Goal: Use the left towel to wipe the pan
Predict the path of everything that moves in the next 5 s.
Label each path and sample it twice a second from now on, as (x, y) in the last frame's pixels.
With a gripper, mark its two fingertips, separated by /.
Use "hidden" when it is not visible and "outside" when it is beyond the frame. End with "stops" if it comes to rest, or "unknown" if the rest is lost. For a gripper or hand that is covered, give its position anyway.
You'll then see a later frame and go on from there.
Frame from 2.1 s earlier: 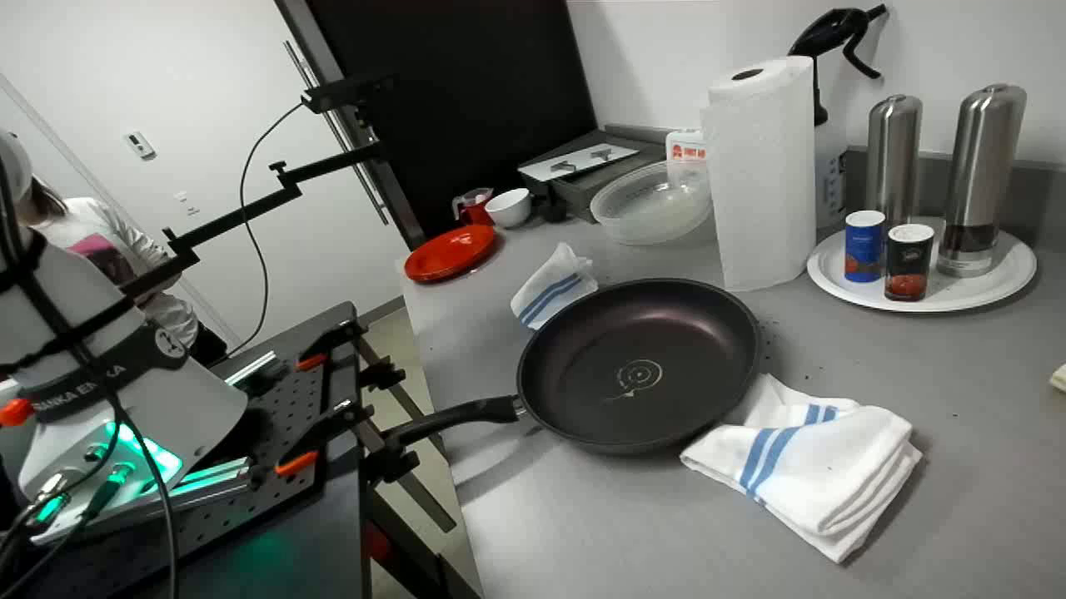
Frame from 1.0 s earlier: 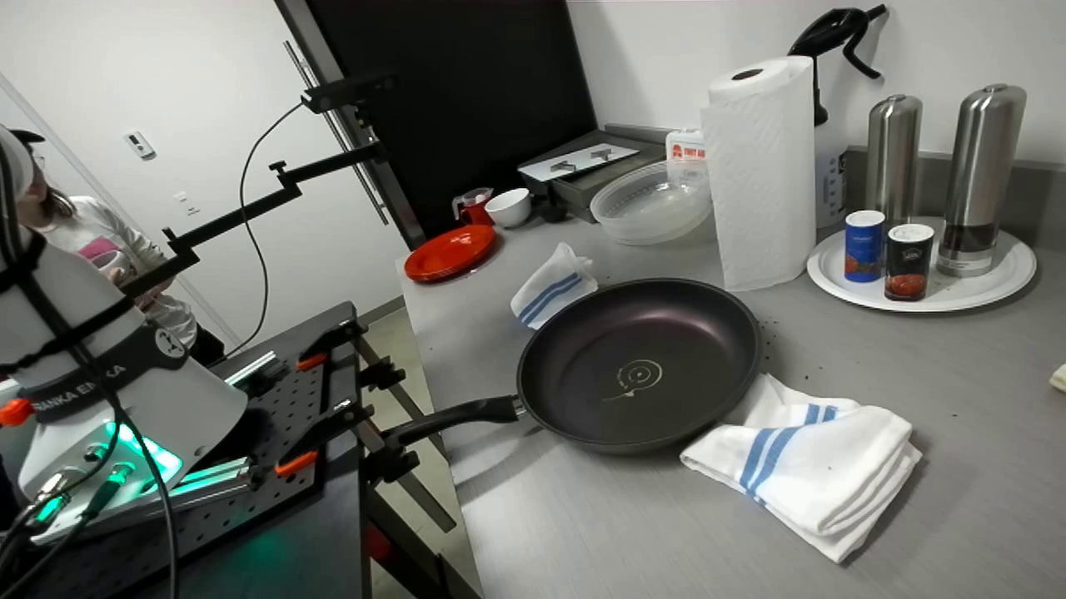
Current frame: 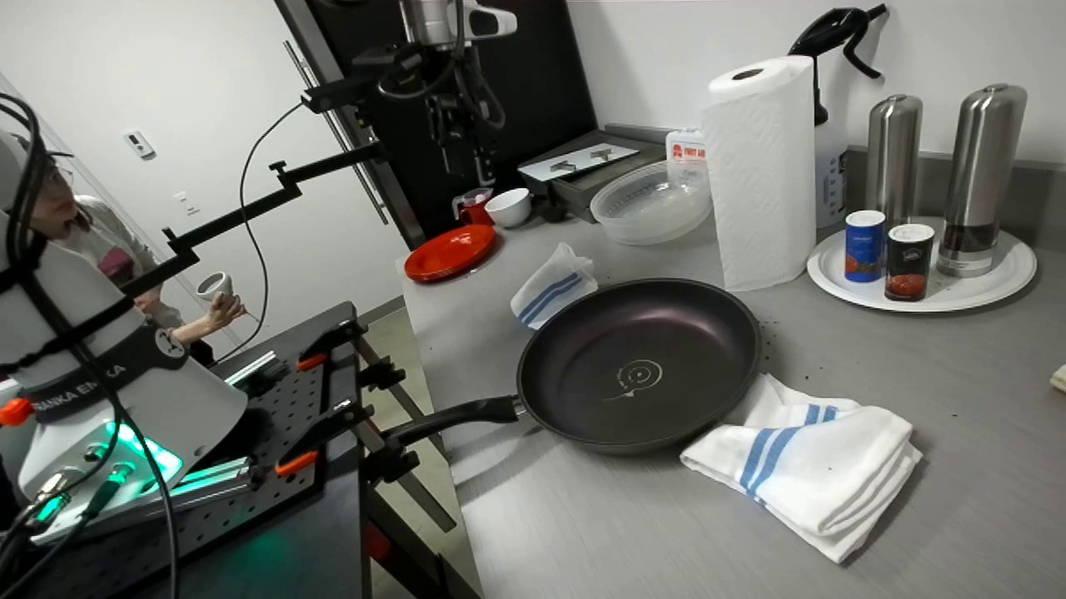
white towel with blue stripes: (555, 288) (555, 288) (555, 288) (555, 288) (555, 288) (555, 288) (556, 287) (557, 287) (558, 280) (558, 250) (557, 187)
gripper: (490, 184)/(460, 174) (527, 209)/(503, 194) (544, 229)/(522, 211) (551, 255)/(530, 235) (548, 272)/(527, 251) (544, 291)/(524, 270) (550, 295)/(530, 275) (559, 301)/(548, 291) (559, 297)/(556, 294) (552, 265)/(549, 261) (551, 196)/(548, 193)

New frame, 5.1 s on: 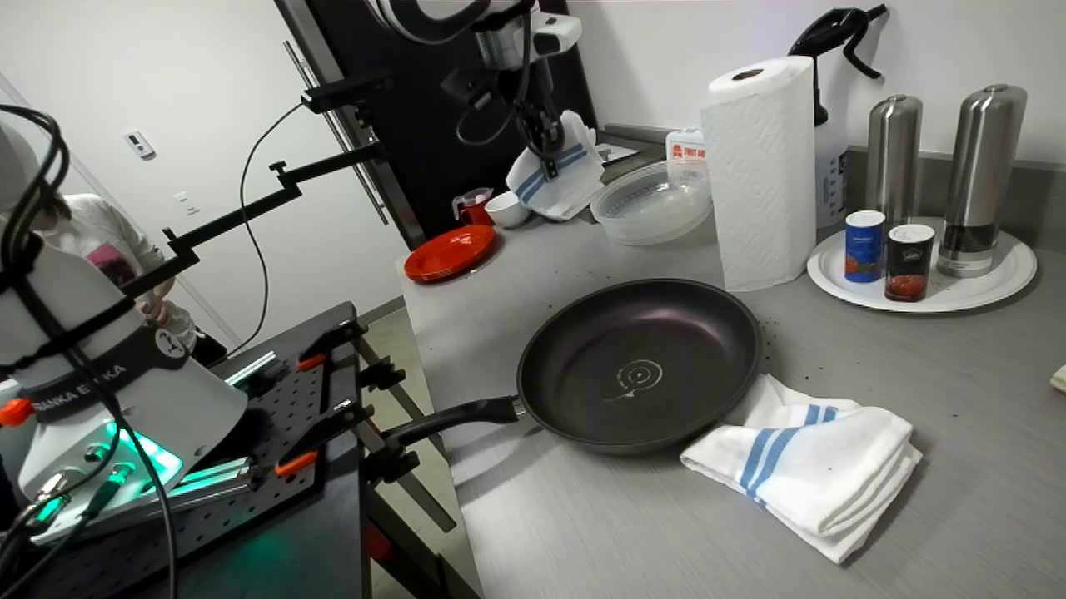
white towel with blue stripes: (556, 170) (580, 164) (604, 158) (627, 156) (643, 205) (658, 253) (671, 301) (684, 348) (693, 372) (698, 377) (704, 384)
gripper: (555, 178)/(551, 175) (579, 132)/(575, 130) (596, 139)/(591, 137) (623, 168)/(619, 166) (656, 208)/(650, 205) (660, 265)/(654, 260) (665, 301)/(659, 296) (678, 350)/(671, 344) (685, 381)/(679, 375) (693, 384)/(686, 379) (705, 393)/(698, 389)

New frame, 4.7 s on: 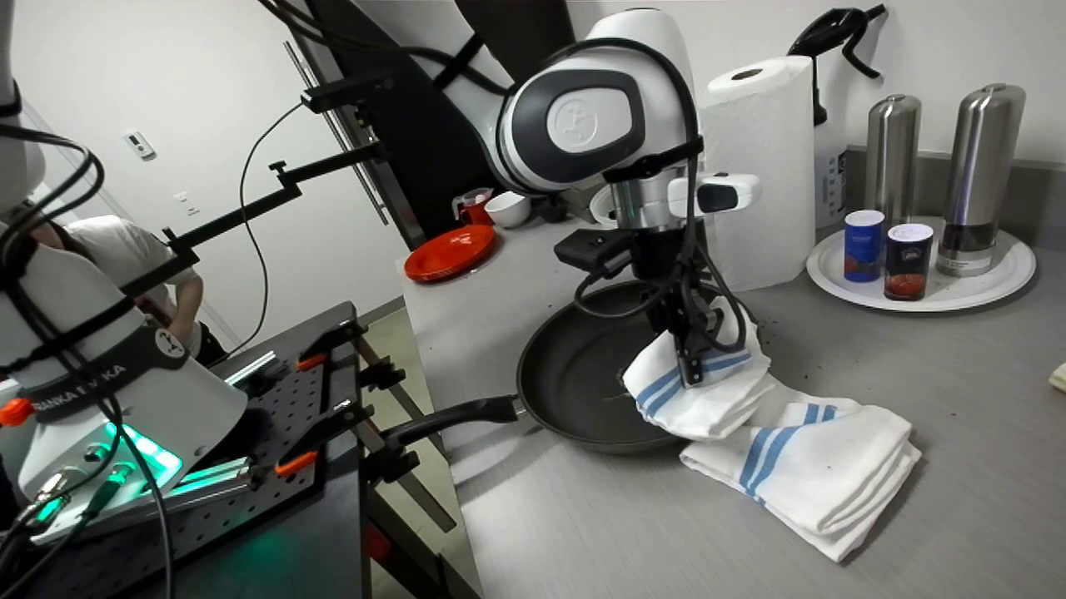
white towel with blue stripes: (700, 379) (705, 386) (693, 389) (685, 374) (649, 335) (629, 317) (634, 291) (640, 238) (599, 186) (533, 191) (503, 231)
gripper: (694, 385)/(687, 381) (709, 401)/(702, 397) (700, 421)/(693, 416) (689, 400)/(683, 396) (640, 345)/(635, 341) (622, 326)/(619, 322) (623, 297)/(621, 291) (632, 249)/(630, 244) (600, 173)/(597, 168) (527, 193)/(523, 189) (494, 239)/(490, 236)

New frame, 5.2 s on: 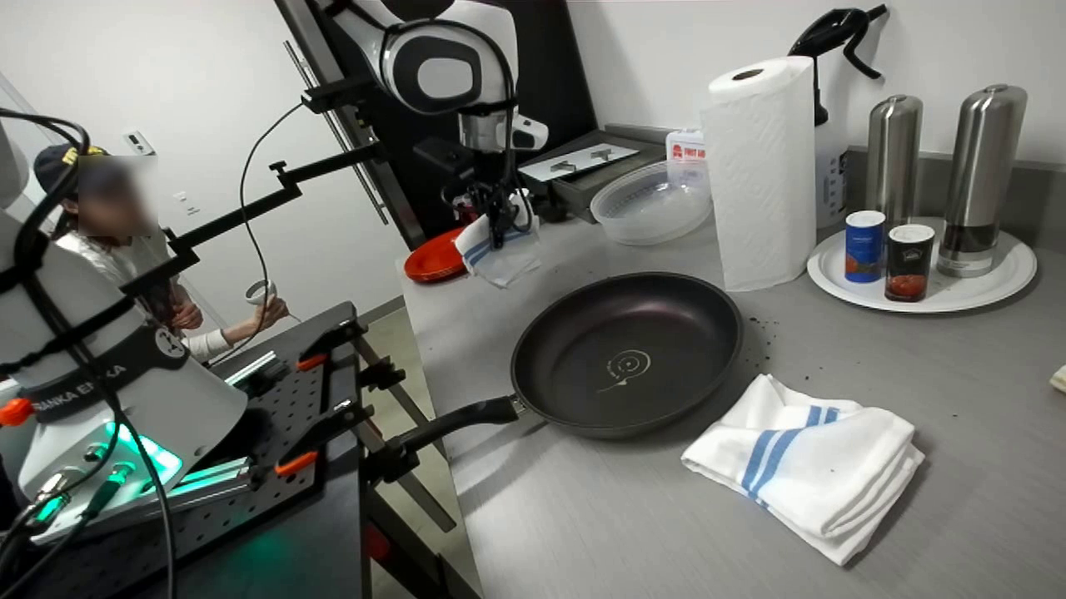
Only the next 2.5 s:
white towel with blue stripes: (498, 248) (518, 267) (537, 276) stops
gripper: (499, 249)/(494, 246) (516, 266)/(512, 263) (537, 275)/(532, 273) (532, 278)/(519, 269) (518, 245)/(495, 230) (530, 185)/(501, 172)

